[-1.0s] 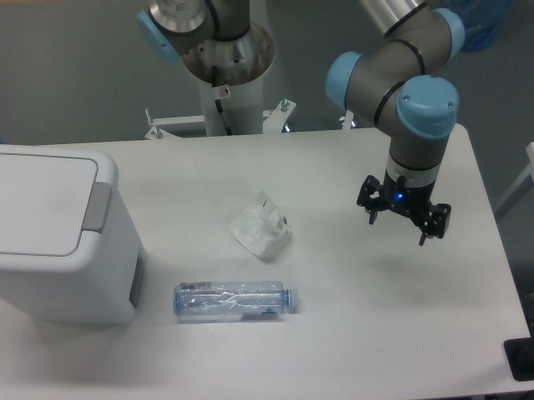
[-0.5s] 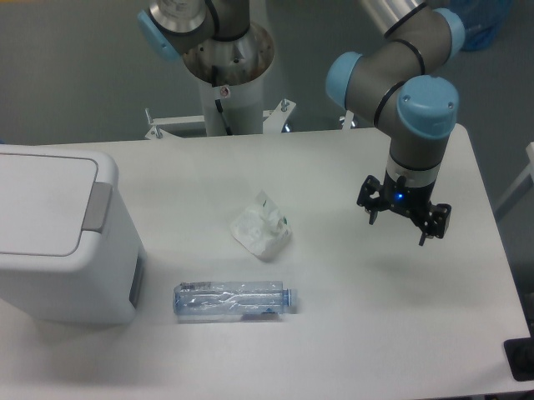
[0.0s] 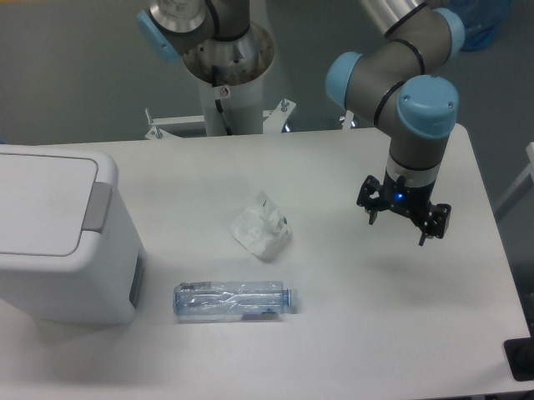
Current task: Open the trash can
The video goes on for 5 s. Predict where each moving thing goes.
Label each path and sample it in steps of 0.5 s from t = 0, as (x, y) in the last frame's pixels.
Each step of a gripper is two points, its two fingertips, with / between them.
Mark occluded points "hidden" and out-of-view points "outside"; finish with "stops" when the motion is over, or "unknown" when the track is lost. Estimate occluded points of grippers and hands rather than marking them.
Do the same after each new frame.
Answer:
gripper: (424, 242)/(377, 223) (413, 244)/(361, 233) (347, 253)/(291, 239) (290, 238)/(229, 218) (228, 235)/(167, 213) (188, 236)/(127, 213) (168, 242)/(109, 219) (161, 239)/(101, 216) (155, 239)/(96, 217) (172, 237)/(108, 216) (315, 237)/(256, 228)

